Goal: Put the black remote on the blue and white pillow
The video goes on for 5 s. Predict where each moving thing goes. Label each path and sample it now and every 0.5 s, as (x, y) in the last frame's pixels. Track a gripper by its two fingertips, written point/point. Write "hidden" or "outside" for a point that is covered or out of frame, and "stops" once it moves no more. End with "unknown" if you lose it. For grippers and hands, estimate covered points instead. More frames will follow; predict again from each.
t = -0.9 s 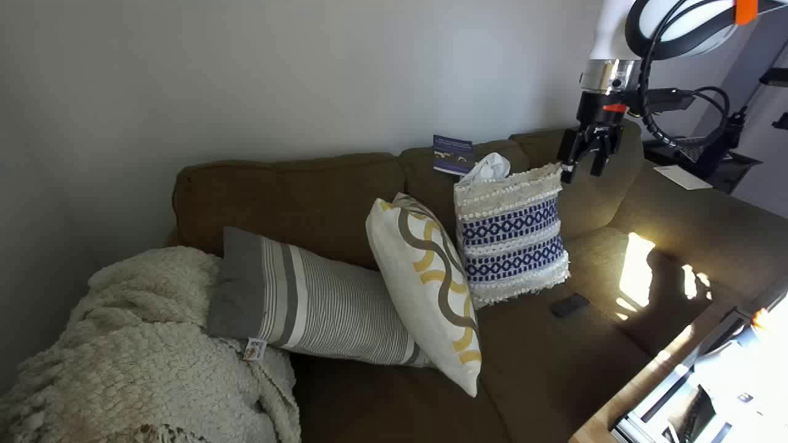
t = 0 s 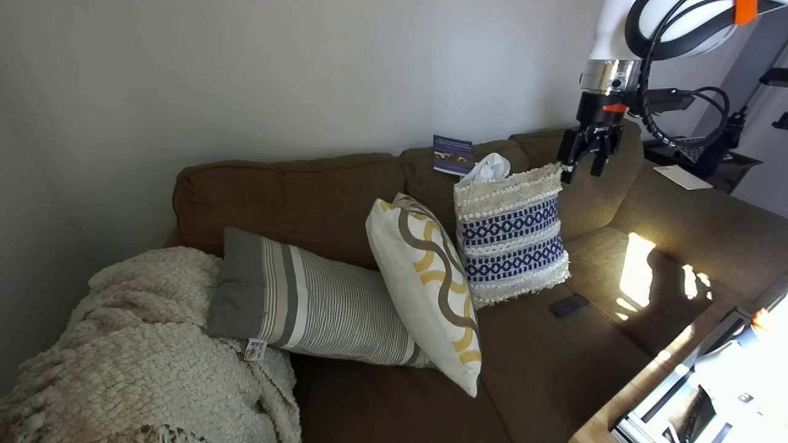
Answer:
black remote: (569, 305) (569, 305) (569, 305) (569, 305) (569, 305) (569, 305) (569, 305) (569, 305) (567, 305) (566, 297) (558, 258)
gripper: (595, 175)/(568, 181) (594, 170)/(565, 175) (615, 179)/(582, 175) (627, 231)/(594, 224) (628, 249)/(595, 243) (605, 285)/(576, 272) (591, 312)/(565, 297) (573, 317)/(549, 303) (562, 313)/(550, 306) (555, 309)/(555, 309) (553, 277)/(553, 277)

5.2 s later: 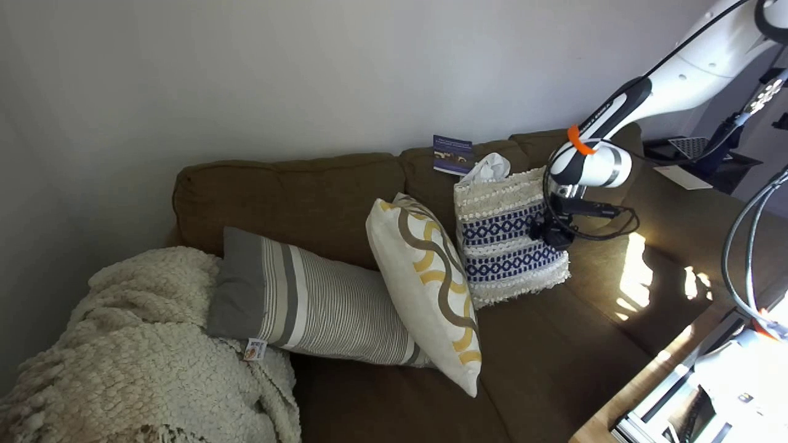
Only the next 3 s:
black remote: (554, 237) (562, 165) (555, 148) (539, 160) (523, 171) (520, 175) (517, 178)
gripper: (546, 252)/(546, 252) (554, 178)/(554, 178) (536, 158)/(536, 158) (532, 194)/(531, 194) (517, 182)/(517, 182) (518, 182)/(510, 182) (528, 165)/(506, 164)

